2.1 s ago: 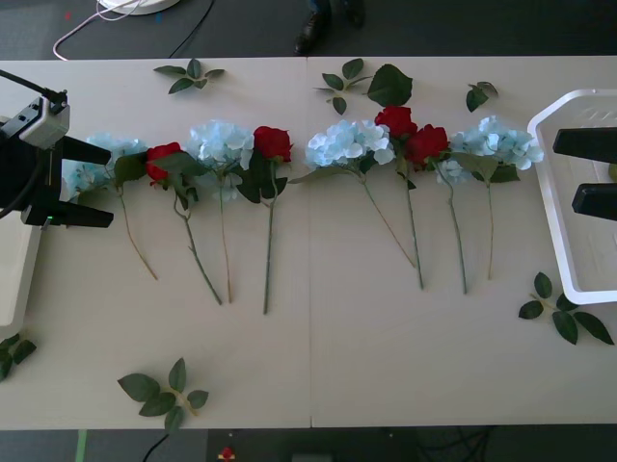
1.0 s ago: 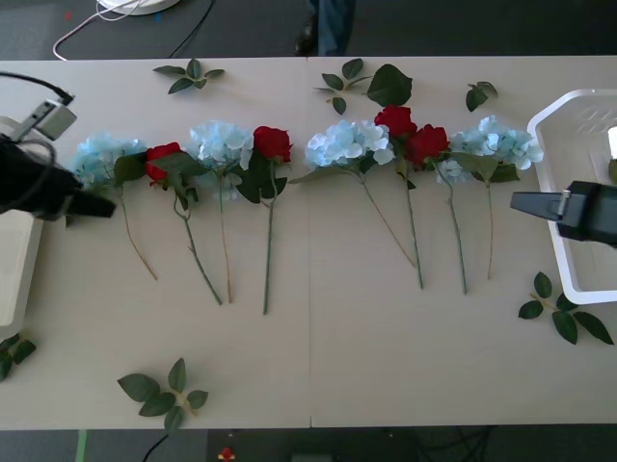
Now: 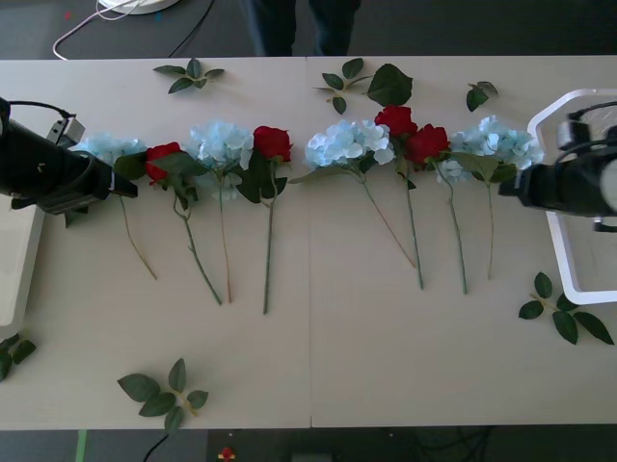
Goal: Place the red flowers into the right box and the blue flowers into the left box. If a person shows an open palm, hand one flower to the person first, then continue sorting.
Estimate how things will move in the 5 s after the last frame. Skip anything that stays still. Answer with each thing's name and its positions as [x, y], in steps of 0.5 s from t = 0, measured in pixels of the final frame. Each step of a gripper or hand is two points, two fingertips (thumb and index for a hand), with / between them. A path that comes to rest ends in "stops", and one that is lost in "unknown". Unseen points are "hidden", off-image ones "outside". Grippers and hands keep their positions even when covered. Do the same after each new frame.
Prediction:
blue hydrangea: [489, 177] [491, 175] [493, 172] [505, 125] [512, 53] [465, 24] [408, 63] hidden hidden hidden hidden
human hand: outside outside [338, 64]/[286, 159] [330, 62]/[280, 151] [314, 55]/[267, 137] [308, 45]/[270, 121] [363, 54]/[348, 109] [391, 51]/[386, 70] [364, 27]/[357, 50] outside outside
robot's left gripper: [133, 193]/[90, 207] [136, 214]/[92, 228] [147, 208]/[105, 222] [146, 205]/[103, 217] [146, 205]/[103, 217] [146, 205]/[103, 217] [146, 205]/[103, 217] [146, 205]/[103, 217] [146, 205]/[103, 217] [139, 206]/[106, 215] [126, 214]/[125, 214]
robot's right gripper: [503, 190]/[551, 199] [460, 185]/[502, 190] [480, 187]/[483, 187] [476, 159]/[477, 159] [509, 79]/[510, 79] [465, 6]/[466, 5] outside outside outside [355, 49]/[404, 31] [444, 163]/[494, 157]

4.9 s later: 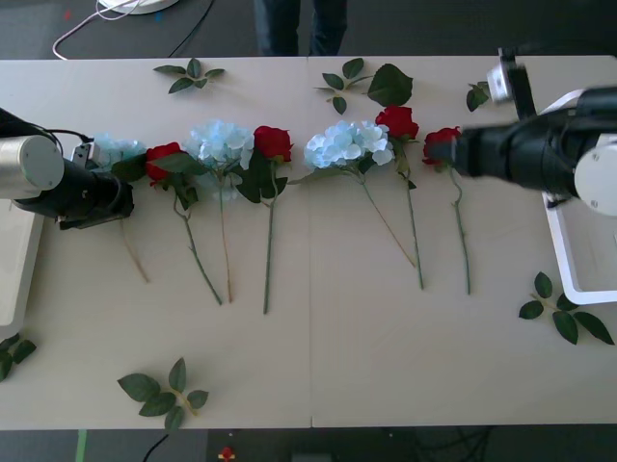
red rose: [450, 190] [450, 190] [450, 190] [450, 188] [450, 146] [433, 76] [379, 16] [316, 24] [305, 24] hidden hidden
human hand: outside outside [196, 58]/[167, 157] [182, 69]/[155, 167] [196, 77]/[165, 175] [220, 75]/[185, 172] [248, 74]/[219, 159] [302, 74]/[296, 122] [319, 86]/[315, 106] outside outside
robot's left gripper: [127, 213]/[124, 213] [117, 215]/[117, 215] outside outside outside outside outside outside outside outside outside
robot's right gripper: [433, 149]/[480, 143] [443, 200]/[491, 200] [431, 184]/[477, 187] [447, 180]/[455, 180] [441, 146]/[442, 146] [435, 38]/[435, 38] outside outside outside outside [363, 107]/[419, 106]

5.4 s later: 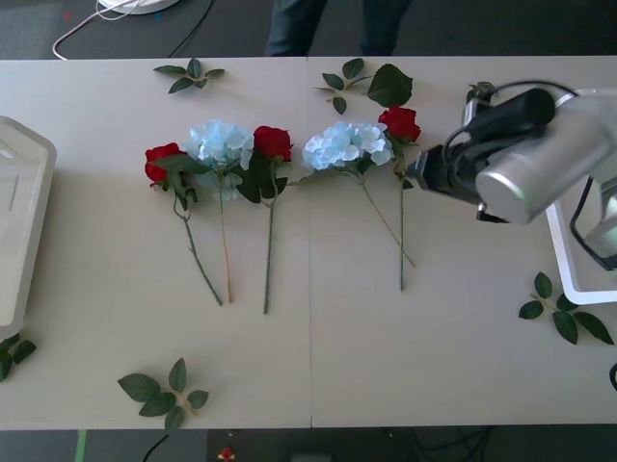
red rose: [400, 176] [396, 175] [387, 173] [398, 164] [410, 117] [444, 59] [440, 18] [402, 11] [386, 10] [368, 10] hidden
human hand: outside outside outside outside outside [362, 14]/[308, 92] [357, 58]/[302, 131] [358, 71]/[317, 136] [372, 63]/[354, 98] [372, 50]/[366, 64] outside
robot's left gripper: outside outside outside outside outside outside [55, 128]/[0, 137] stops
robot's right gripper: [411, 171]/[462, 186] [395, 171]/[440, 186] [384, 167]/[413, 174] [397, 170]/[398, 170] [399, 125]/[400, 125] [458, 9]/[458, 9] outside outside outside outside outside

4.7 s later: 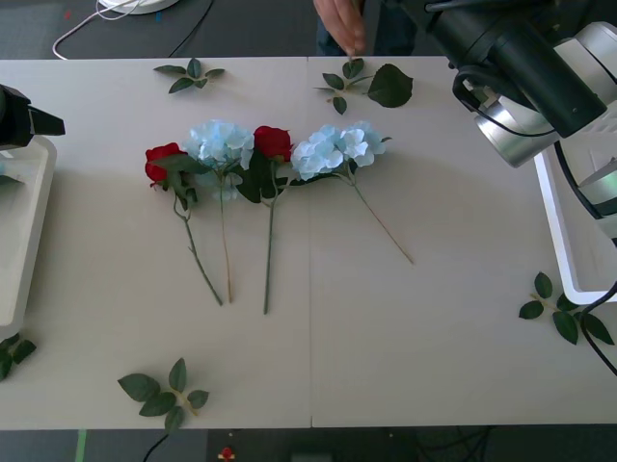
blue hydrangea: [347, 174] [347, 174] [347, 174] [347, 174] [347, 174] [347, 174] [348, 170] [408, 118] [468, 66] [527, 14] [486, 51]
red rose: [180, 200] [180, 200] [180, 200] [180, 200] [181, 201] [184, 203] [177, 206] [171, 160] [165, 114] [158, 67] [210, 29]
blue hydrangea: [220, 185] [220, 185] [220, 185] [220, 185] [220, 185] [220, 185] [220, 185] [217, 181] [213, 178] stops
robot's left gripper: [55, 128]/[0, 137] [55, 128]/[0, 137] [76, 149]/[25, 160] [161, 209]/[112, 208] [185, 202]/[139, 208] [205, 212]/[168, 220] [186, 215]/[186, 215] [183, 193]/[183, 193] [132, 114]/[132, 114] [150, 71]/[150, 71] [211, 13]/[210, 13]
robot's right gripper: outside outside [399, 152]/[455, 128] [380, 210]/[427, 190] [345, 199]/[388, 181] [353, 195]/[365, 190] [356, 189]/[356, 189] [342, 115]/[342, 115] [441, 6]/[441, 6] [515, 13]/[515, 13] [471, 61]/[498, 55]

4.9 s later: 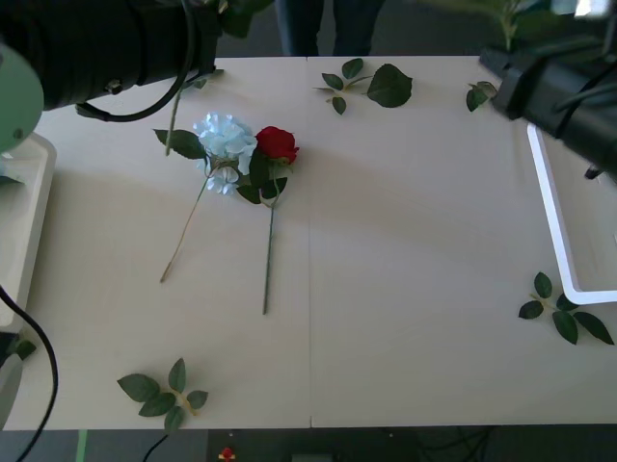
blue hydrangea: [507, 19] [403, 179] stops
red rose: [209, 29] [211, 29] [240, 24] [282, 19] [323, 19] [324, 14] [326, 14] [340, 12] [358, 8] [365, 5] [356, 5]
human hand: outside outside outside [262, 14]/[236, 82] [265, 43]/[225, 119] [265, 40]/[219, 121] [284, 19]/[228, 113] [287, 18]/[238, 100] [304, 18]/[274, 79] [344, 15]/[334, 44] [352, 5]/[343, 18]
robot's left gripper: [210, 14]/[210, 14] [210, 26]/[210, 25] [245, 2]/[245, 2] outside outside outside outside outside outside stops
robot's right gripper: [486, 49]/[504, 45] [437, 93]/[493, 79] [409, 134]/[454, 110] [366, 152]/[408, 90] [287, 132]/[328, 75] [287, 108]/[297, 94] [290, 101]/[291, 100] [291, 94]/[292, 93] [340, 68]/[341, 67] [358, 36]/[359, 35] [339, 13]/[340, 12]

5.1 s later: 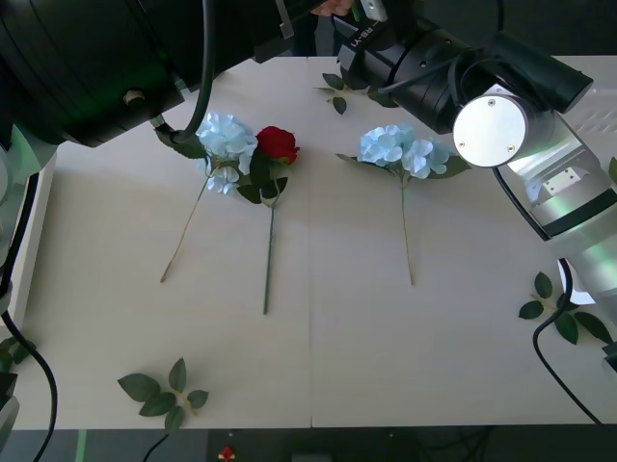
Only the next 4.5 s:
human hand: [352, 3]/[342, 13] [349, 0]/[339, 8] outside outside outside outside outside [326, 62]/[286, 146] [327, 67]/[292, 147] [320, 66]/[283, 144]
robot's left gripper: outside outside outside outside [153, 64]/[98, 99] [178, 154]/[116, 163] [195, 183]/[144, 184] [200, 199]/[152, 193] [207, 203]/[160, 195] [203, 206]/[157, 197]
robot's right gripper: [339, 13]/[340, 12] [319, 22]/outside [308, 35]/[359, 0] [392, 109]/[430, 86] [451, 147]/[486, 147] [447, 183]/[489, 188] [398, 187]/[445, 193] [379, 193]/[426, 196] [381, 195]/[424, 195] [401, 195]/[404, 195]

